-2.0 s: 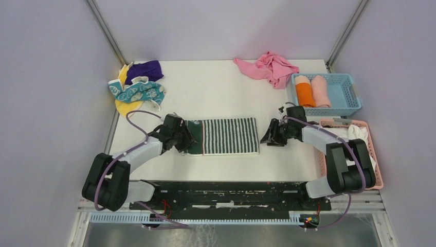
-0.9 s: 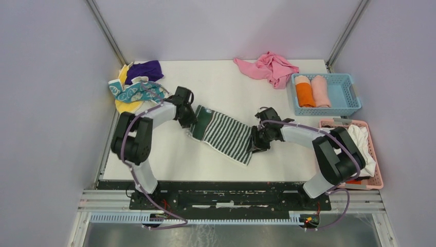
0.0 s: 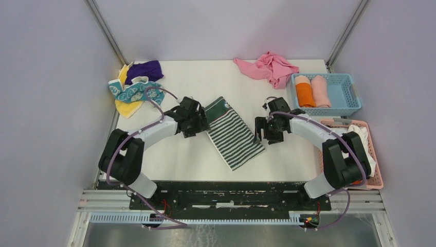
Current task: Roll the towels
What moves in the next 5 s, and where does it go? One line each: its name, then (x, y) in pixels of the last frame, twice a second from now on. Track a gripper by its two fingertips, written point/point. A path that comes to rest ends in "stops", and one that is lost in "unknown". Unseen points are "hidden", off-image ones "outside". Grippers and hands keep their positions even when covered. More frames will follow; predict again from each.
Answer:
green and white striped towel: (233, 134) (229, 131) (225, 128) (224, 128) (223, 128) (222, 128) (222, 130) (221, 130) (221, 128) stops
robot's left gripper: (195, 133)/(209, 128) (211, 109)/(222, 106) (188, 101)/(204, 95) (172, 137)/(186, 128) (182, 156)/(193, 145) (190, 158)/(199, 146) (190, 150)/(194, 145) (181, 149)/(188, 139) (177, 148)/(186, 137) (186, 155)/(193, 145) (191, 147)/(198, 139)
robot's right gripper: (254, 142)/(267, 143) (234, 159)/(242, 159) (235, 156)/(245, 150) (230, 163)/(233, 152) (229, 160)/(230, 157) (219, 161)/(219, 161) (217, 163)/(217, 163) (217, 161)/(217, 161) stops

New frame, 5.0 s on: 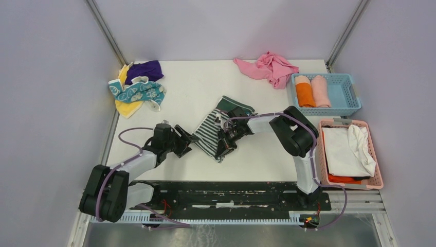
robot's left gripper: (191, 148)/(197, 139) (195, 142)/(200, 134) (196, 140)/(201, 133) (196, 140)/(201, 133) (195, 141)/(200, 133) (188, 145)/(195, 134) (193, 139)/(198, 130) (197, 136)/(199, 131) stops
robot's right gripper: (216, 157)/(217, 157) (215, 155)/(219, 151) (214, 159)/(219, 149) (217, 155)/(217, 155) (214, 149)/(214, 149) (214, 151)/(214, 151) (214, 152)/(214, 152) (217, 147)/(220, 147) (209, 155)/(212, 150) (213, 153)/(216, 147) (215, 152)/(218, 144)

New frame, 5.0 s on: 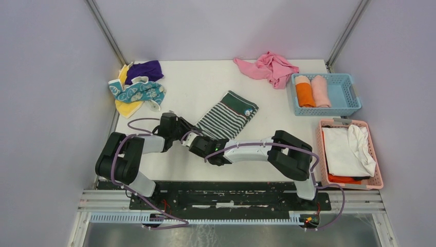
green and white striped towel: (227, 119) (227, 119) (227, 119) (227, 119) (225, 118) (222, 114) (219, 118) (213, 130) (214, 129) (216, 128) (218, 127)
robot's left gripper: (198, 135)/(201, 131) (198, 135)/(201, 130) (198, 135)/(201, 130) (198, 135)/(201, 130) (198, 135)/(201, 130) (198, 134)/(202, 129) (187, 142)/(195, 133) (180, 147)/(189, 136) (184, 144)/(192, 135) (188, 137)/(196, 130) (189, 137)/(196, 129)
robot's right gripper: (215, 151)/(219, 144) (216, 149)/(220, 141) (217, 150)/(220, 142) (212, 149)/(215, 142) (216, 150)/(219, 142) (220, 138)/(220, 138) (211, 148)/(211, 148) (205, 152)/(205, 152) (207, 151)/(207, 151) (207, 152)/(213, 147) (207, 155)/(212, 145)

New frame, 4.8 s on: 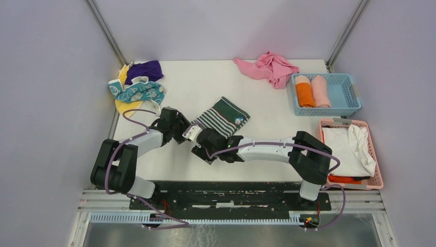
green and white striped towel: (217, 127) (218, 126) (218, 128) (220, 130) (222, 131) (226, 130) (226, 129) (227, 129) (223, 133) (217, 139) (218, 139)
robot's left gripper: (189, 137)/(196, 129) (189, 137)/(196, 129) (185, 141)/(194, 131) (191, 142)/(199, 131) (198, 135)/(204, 127) (202, 133)/(204, 132) (203, 134)/(205, 133) (204, 135)/(205, 133) (196, 138)/(203, 131) (187, 144)/(196, 136) (193, 148)/(202, 139)
robot's right gripper: (205, 155)/(211, 145) (209, 149)/(209, 149) (211, 151)/(211, 151) (213, 154)/(213, 154) (215, 154)/(215, 154) (219, 152)/(222, 151) (209, 155)/(216, 147) (215, 155)/(221, 147) (218, 149)/(218, 149) (209, 156)/(209, 156) (211, 155)/(211, 155)

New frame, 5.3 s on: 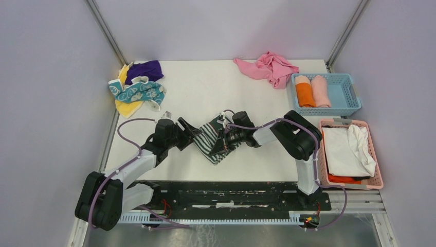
robot's left gripper: (193, 140)/(201, 131) (195, 142)/(201, 136) (200, 142)/(204, 138) (200, 142)/(204, 138) (199, 142)/(204, 138) (190, 144)/(199, 135) (189, 146)/(198, 137) (197, 145)/(205, 137) (203, 142)/(210, 136) (200, 143)/(206, 137) (199, 144)/(206, 138)
robot's right gripper: (211, 156)/(211, 156) (212, 156)/(212, 156) (214, 161)/(223, 153) (207, 165)/(214, 153) (215, 161)/(219, 153) (215, 157)/(215, 157) (210, 158)/(210, 158) (214, 157)/(214, 157) (215, 157)/(221, 154) (206, 158)/(216, 147) (212, 160)/(215, 154)

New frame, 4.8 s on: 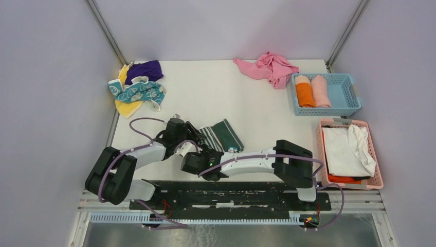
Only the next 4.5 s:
robot's left gripper: (199, 144)/(205, 138) (195, 149)/(203, 141) (193, 148)/(201, 139) (202, 138)/(210, 128) (205, 139)/(212, 133) (199, 146)/(201, 144) (186, 144)/(196, 135) (191, 152)/(199, 142) (201, 150)/(208, 141) (205, 147)/(212, 139)
robot's right gripper: (206, 164)/(214, 152) (217, 159)/(217, 158) (217, 157)/(218, 157) (222, 156)/(223, 156) (225, 157)/(225, 157) (226, 159)/(226, 159) (226, 161)/(226, 161) (226, 160)/(227, 160) (226, 160)/(227, 160) (230, 159)/(236, 156)

